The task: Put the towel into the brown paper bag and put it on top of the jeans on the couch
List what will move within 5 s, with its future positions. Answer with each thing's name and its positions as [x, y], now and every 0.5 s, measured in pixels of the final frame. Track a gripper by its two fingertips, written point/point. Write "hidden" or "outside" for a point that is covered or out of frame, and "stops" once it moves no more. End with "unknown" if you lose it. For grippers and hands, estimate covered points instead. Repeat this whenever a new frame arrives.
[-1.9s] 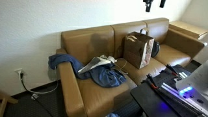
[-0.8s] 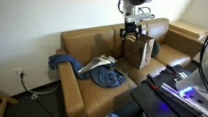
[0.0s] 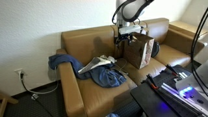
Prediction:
grey and white checked towel: [98, 63] [98, 63] [98, 63] [98, 63] [98, 63] [98, 63] [98, 63] [98, 62] [98, 61] [99, 56] [101, 46]
gripper: [128, 45]/[118, 47] [120, 49]/[111, 51] [118, 50]/[110, 52] [116, 50]/[109, 52] [112, 55]/[105, 57] [111, 57]/[104, 59] [109, 59]/[105, 60] [108, 60]/[106, 60] [106, 55]/[105, 55] [105, 43]/[105, 43] [112, 27]/[111, 27]

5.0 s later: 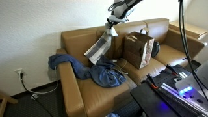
grey and white checked towel: [101, 46] [107, 42] [113, 32] [127, 17] [135, 20] [138, 23] [137, 27] [137, 32] [137, 36] [137, 42] hidden
gripper: [112, 27]/[111, 27] [115, 24]/[115, 24] [120, 7]/[120, 7] outside outside outside [142, 4]/[142, 4] [145, 22]/[144, 22] [143, 34]/[142, 34] [140, 43]/[139, 43] [136, 45]/[132, 45]

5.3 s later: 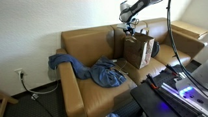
brown paper bag: [138, 50] [138, 50] [138, 50] [138, 50] [138, 50] [138, 50] [138, 50] [139, 49] [139, 49] [139, 47] [136, 37]
gripper: [132, 36]/[127, 35] [132, 26]/[127, 21] [133, 28]/[129, 23] [133, 33]/[131, 29] [133, 39]/[133, 35] [132, 41]/[133, 38] [133, 42]/[135, 40] [134, 45]/[136, 44] [135, 47]/[136, 46] [138, 40]/[138, 40] [140, 25]/[140, 25]

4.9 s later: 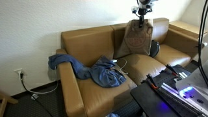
brown paper bag: [136, 38] [129, 31] [120, 32] [114, 41] [101, 39] [92, 36] [94, 39] [88, 50] [85, 56] stops
gripper: [140, 27]/[140, 27] [135, 16]/[134, 16] [130, 17]/[130, 17] [119, 28]/[119, 28] [107, 26]/[107, 26] [98, 23]/[98, 23] [97, 27]/[97, 27] [89, 39]/[89, 39] [86, 47]/[86, 47] [89, 51]/[87, 50] [98, 42]/[91, 41]

